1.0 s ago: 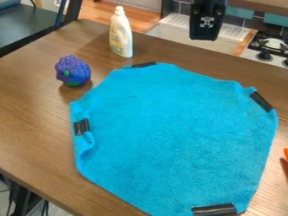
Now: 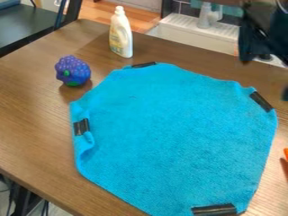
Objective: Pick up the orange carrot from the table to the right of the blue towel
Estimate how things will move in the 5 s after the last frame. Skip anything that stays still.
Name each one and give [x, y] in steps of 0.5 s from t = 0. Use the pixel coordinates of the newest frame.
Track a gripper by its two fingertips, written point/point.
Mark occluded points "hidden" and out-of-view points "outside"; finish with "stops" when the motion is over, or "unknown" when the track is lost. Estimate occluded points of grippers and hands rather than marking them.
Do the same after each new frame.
orange toy carrot: [286, 154] [286, 154] [286, 154] [286, 154] [286, 154] hidden hidden [286, 192] [286, 189] hidden [280, 147]
black robot gripper: [244, 62]/[285, 100] [270, 119]/[286, 131] [286, 145]/[286, 156] outside outside [286, 184]/[286, 185] [281, 192]/[286, 191] [278, 193]/[286, 191] [280, 189]/[286, 187] [276, 159]/[286, 156] [261, 145]/[286, 142]

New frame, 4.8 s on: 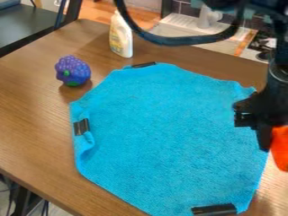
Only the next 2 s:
orange toy carrot: [284, 151] [276, 141] [278, 126] [285, 124] hidden
black robot gripper: [265, 151]/[286, 148] [255, 137]/[285, 134] [259, 124]/[286, 121] [273, 127]/[286, 125] [285, 122]/[286, 122]

